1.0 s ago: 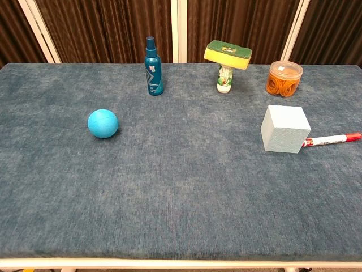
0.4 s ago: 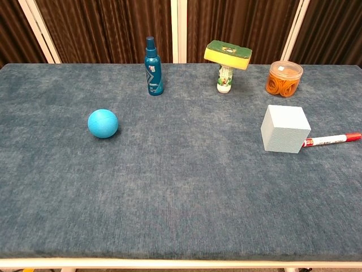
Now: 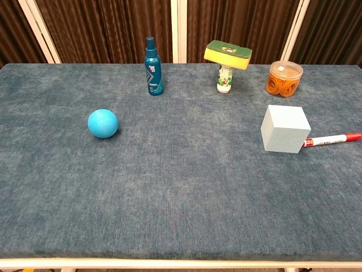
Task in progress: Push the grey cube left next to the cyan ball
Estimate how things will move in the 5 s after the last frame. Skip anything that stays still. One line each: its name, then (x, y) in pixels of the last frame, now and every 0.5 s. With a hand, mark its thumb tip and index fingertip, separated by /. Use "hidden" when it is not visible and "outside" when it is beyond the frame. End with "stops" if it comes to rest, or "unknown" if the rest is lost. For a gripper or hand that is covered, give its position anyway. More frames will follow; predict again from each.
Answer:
grey cube: (285, 129) (285, 129) (285, 129) (285, 129) (285, 129) (250, 128) (214, 130) (190, 132) (153, 135) (137, 137) (130, 137)
red and white marker: (331, 139) (331, 139) (331, 139) (330, 138) (338, 130) (300, 127) (263, 126) (241, 127) (218, 127) (238, 124) (269, 135)
robot hand: outside (342, 145)/(330, 129) (331, 146)/(326, 135) (328, 143)/(323, 135) (343, 135)/(337, 128) (299, 133)/(294, 125) (265, 131)/(260, 123) (245, 132)/(239, 124) (222, 132)/(215, 123) (241, 129)/(235, 120) (278, 138)/(261, 117)

